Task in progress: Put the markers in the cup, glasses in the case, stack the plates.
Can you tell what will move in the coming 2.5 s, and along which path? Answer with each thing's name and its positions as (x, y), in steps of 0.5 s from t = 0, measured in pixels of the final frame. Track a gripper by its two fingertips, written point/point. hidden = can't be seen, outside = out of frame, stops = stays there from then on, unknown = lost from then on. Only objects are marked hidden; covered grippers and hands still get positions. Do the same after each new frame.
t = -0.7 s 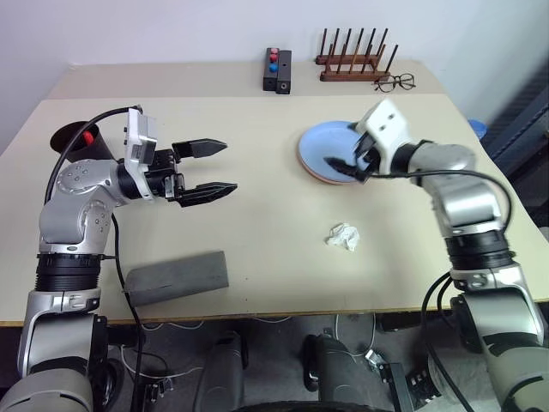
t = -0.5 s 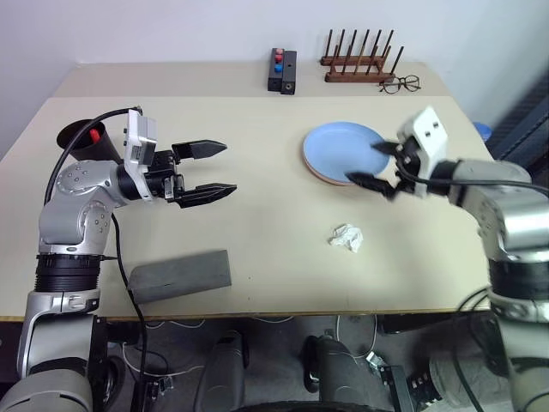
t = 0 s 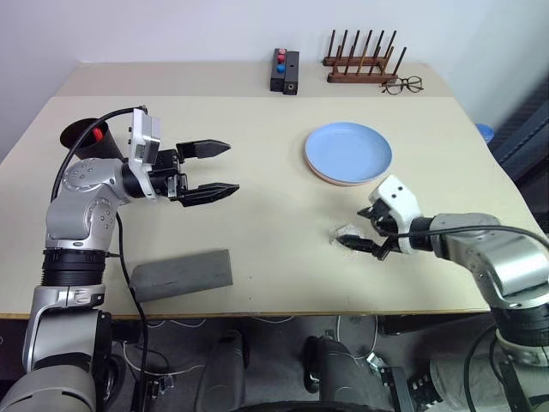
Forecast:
crumpled white tissue: (348, 237) (348, 209) (352, 162) (343, 156) stops
left gripper: (231, 147)/(239, 186) (230, 147)/(239, 186) (229, 146)/(239, 186) (224, 148)/(236, 186) (230, 155)/(241, 193) (238, 164)/(247, 201)
right gripper: (357, 212)/(335, 239) (353, 200)/(342, 212) (355, 159)/(351, 163) (350, 145)/(345, 147) (364, 150)/(351, 167) (382, 160)/(359, 194)

